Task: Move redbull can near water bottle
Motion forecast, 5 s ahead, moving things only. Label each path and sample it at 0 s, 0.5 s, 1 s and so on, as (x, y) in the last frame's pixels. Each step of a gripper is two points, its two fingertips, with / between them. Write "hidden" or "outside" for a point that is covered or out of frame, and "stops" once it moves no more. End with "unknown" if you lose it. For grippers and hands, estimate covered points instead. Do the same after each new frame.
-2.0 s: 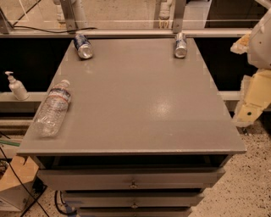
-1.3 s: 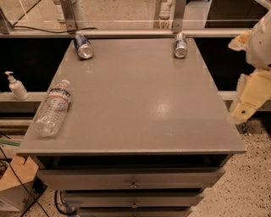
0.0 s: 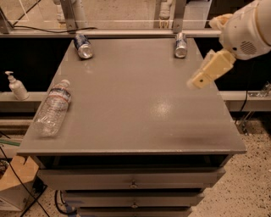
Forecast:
silver and blue Red Bull can: (181, 45) (181, 45) (181, 45) (181, 45) (181, 45) (181, 45) (181, 45) (181, 45) (181, 45) (179, 45) (175, 44)
robot gripper: (190, 85)/(210, 23) (180, 70)/(205, 21) (174, 59)/(200, 20) (172, 57)/(199, 21) (163, 54)/(194, 24) (162, 51)/(191, 27) (161, 50)/(190, 31) (160, 52)/(188, 34) (159, 53)/(186, 36) (160, 53)/(184, 38) (163, 51)/(181, 40)

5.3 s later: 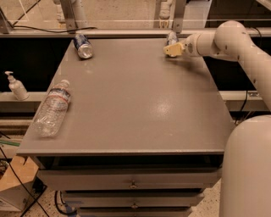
silver and blue Red Bull can: (172, 44) (169, 44) (166, 39) (155, 28) (148, 24) (141, 27) (124, 40) (108, 57) (99, 73) (94, 83) (92, 87)
robot gripper: (165, 50)/(178, 42) (166, 51)/(176, 42) (165, 47)/(174, 39) (156, 37)/(165, 25) (150, 34)/(159, 21) (144, 37)/(152, 22) (130, 50)/(136, 33) (115, 66)/(120, 50) (106, 81)/(110, 65) (100, 91)/(105, 75) (98, 95)/(102, 79)

